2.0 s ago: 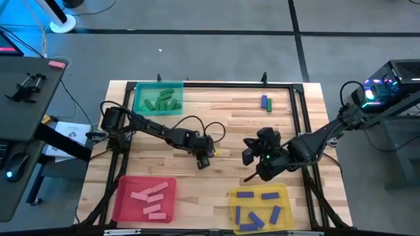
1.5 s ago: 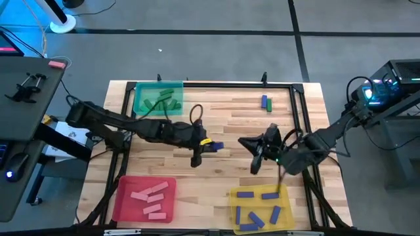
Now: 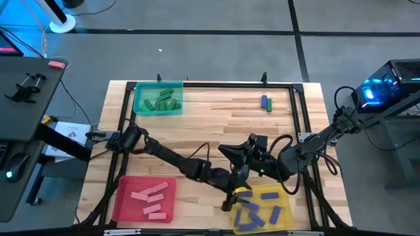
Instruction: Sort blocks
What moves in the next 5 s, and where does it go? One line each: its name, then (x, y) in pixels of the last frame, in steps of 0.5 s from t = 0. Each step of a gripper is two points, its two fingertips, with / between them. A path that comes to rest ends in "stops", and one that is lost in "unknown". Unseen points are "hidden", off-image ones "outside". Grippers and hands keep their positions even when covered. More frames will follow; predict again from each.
blue block: (264, 102) (264, 102) (264, 102) hidden hidden hidden hidden hidden hidden (217, 151) hidden
robot's left gripper: (253, 190)/(251, 202) (217, 132)/(216, 143) (184, 116)/(183, 120) (181, 86)/(181, 91) (178, 73)/(181, 78) (179, 71)/(182, 76) (180, 72)/(183, 77) (183, 76)/(185, 82) (190, 96)/(191, 102) (194, 118)/(193, 125) (195, 120)/(195, 126)
robot's right gripper: (219, 146)/(219, 146) (221, 138)/(221, 138) (245, 111)/(245, 111) (263, 117)/(263, 117) (269, 104)/(269, 104) (265, 104)/(265, 104) (262, 104)/(262, 104) (248, 122)/(248, 122) (240, 144)/(240, 144) (220, 159)/(220, 159) (248, 169)/(248, 169)

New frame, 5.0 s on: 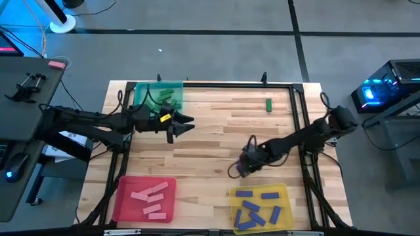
blue block: hidden hidden hidden hidden (248, 177) (252, 195) (258, 214) (263, 214) stops
robot's left gripper: (195, 120)/(195, 126) (194, 116)/(195, 123) (194, 116)/(195, 123) (194, 116)/(195, 122) (185, 96)/(183, 102) (189, 95)/(188, 101) (190, 95)/(190, 101) (187, 81)/(189, 86) (182, 71)/(185, 76) (180, 69)/(184, 73) (180, 69)/(183, 73)
robot's right gripper: (248, 169)/(248, 169) (255, 163)/(255, 163) (253, 166)/(257, 161) (254, 168)/(260, 160) (257, 165)/(258, 164) (257, 206)/(258, 204) (265, 216)/(270, 206) (266, 134)/(273, 135) (269, 110)/(276, 112) (266, 107)/(273, 108) (264, 107)/(272, 108)

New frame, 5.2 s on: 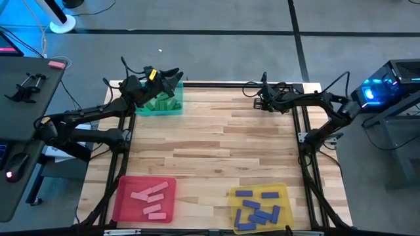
green block: hidden hidden (224, 121) (206, 136) (196, 146) (193, 142) (174, 115) (164, 99) stops
robot's left gripper: (180, 69)/(183, 72) (179, 67)/(182, 71) (196, 111)/(196, 121) (204, 126)/(202, 137) (202, 145)/(200, 151) (201, 146)/(201, 148) (181, 114)/(181, 115) (157, 99)/(158, 100) stops
robot's right gripper: (266, 107)/(271, 107) (267, 108)/(268, 108) (228, 125)/(228, 124) (211, 144)/(211, 143) (203, 152)/(203, 151) (202, 152)/(203, 149) (213, 135)/(214, 132) (217, 135)/(219, 131) (218, 137)/(220, 132) stops

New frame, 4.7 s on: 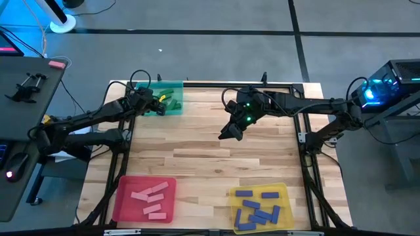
robot's left gripper: (157, 100)/(158, 100) (157, 100)/(158, 100) (157, 100)/(158, 100) (156, 100)/(158, 100) (156, 100)/(158, 100) (157, 100)/(158, 100) (156, 99)/(159, 101) (155, 99)/(160, 101) (166, 101)/(171, 104) (184, 106)/(184, 107) (176, 107)/(176, 107)
robot's right gripper: (219, 138)/(221, 133) (219, 138)/(221, 133) (219, 138)/(221, 133) (219, 138)/(221, 133) (219, 138)/(221, 133) (219, 138)/(221, 133) (219, 138)/(221, 133) (219, 138)/(221, 133) (219, 138)/(221, 133) (226, 134)/(226, 131) (254, 118)/(254, 118)

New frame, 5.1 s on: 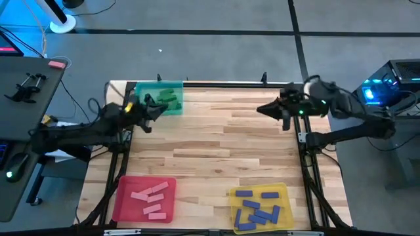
robot's left gripper: (171, 106)/(171, 106) (170, 118)/(170, 118) (172, 124)/(172, 124) (173, 126)/(173, 126) (173, 125)/(173, 126) (174, 126)/(174, 126) (174, 126)/(174, 126) (174, 126)/(174, 126) (174, 126)/(174, 126) (165, 132)/(165, 132) (166, 133)/(166, 133)
robot's right gripper: (256, 112)/(256, 112) (247, 109)/(247, 109) (252, 108)/(252, 108) (265, 128)/(265, 128) (278, 135)/(278, 135) (264, 131)/(264, 131) stops

